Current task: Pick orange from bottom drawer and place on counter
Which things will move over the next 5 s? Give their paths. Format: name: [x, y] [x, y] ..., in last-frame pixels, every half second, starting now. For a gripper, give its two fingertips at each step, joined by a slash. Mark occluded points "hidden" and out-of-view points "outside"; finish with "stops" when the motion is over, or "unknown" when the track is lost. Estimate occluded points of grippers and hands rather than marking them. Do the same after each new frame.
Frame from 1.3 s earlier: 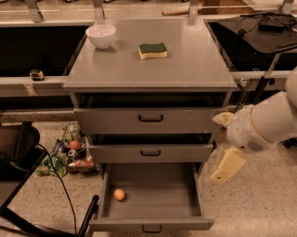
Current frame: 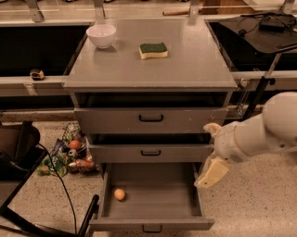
robot gripper: [204, 127]/[196, 186] [196, 140]/[189, 195] [188, 153]/[181, 205] [176, 158]/[172, 208] [162, 166]/[158, 212] [152, 171]/[148, 215] [150, 172]/[145, 215] [146, 174]/[139, 214] [141, 176]/[133, 213] [136, 176]/[127, 211] [134, 175]/[125, 209]

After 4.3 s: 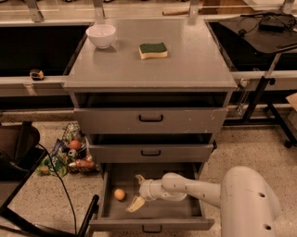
orange: [120, 194] [120, 194] [120, 194] [120, 194] [120, 194] [119, 194] [118, 195] [120, 195] [123, 194] [123, 193] [125, 190]
robot gripper: [136, 176]/[127, 211] [135, 176]/[126, 210] [131, 175]/[123, 208] [127, 176]/[119, 209] [124, 178]/[116, 210] [121, 186]/[117, 205] [119, 189]/[116, 202] [121, 188]/[119, 202] [123, 187]/[121, 201] [124, 186]/[122, 200] [126, 183]/[123, 197]

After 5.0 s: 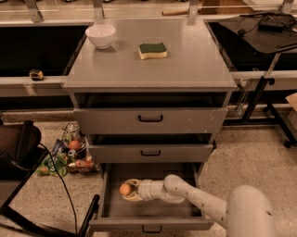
orange: [125, 190] [123, 192] [120, 195] [123, 194] [128, 187] [128, 184] [130, 180] [133, 170] [137, 164] [148, 137] [154, 119]
robot gripper: [126, 183]/[123, 197] [123, 185]/[121, 200] [119, 187]/[119, 203] [122, 185]/[122, 203] [127, 177]/[128, 196] [127, 175]/[128, 194] [129, 169]/[129, 189] [131, 160]/[133, 180] [135, 154]/[136, 175] [145, 126]/[148, 148] [151, 108]/[154, 130]

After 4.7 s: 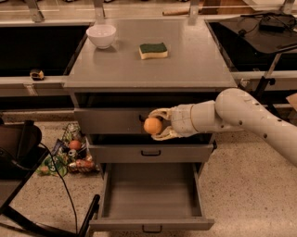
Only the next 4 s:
orange: [153, 126] [155, 115] [161, 92] [166, 70] [172, 61] [178, 58] [180, 57] [180, 58] [178, 60]
robot gripper: [150, 115]/[153, 137] [152, 104]/[154, 127] [159, 80]/[161, 103] [164, 60]/[165, 81] [172, 52]/[169, 71] [181, 50]/[174, 67] [184, 50]/[176, 66] [186, 49]/[176, 67] [188, 48]/[174, 73]

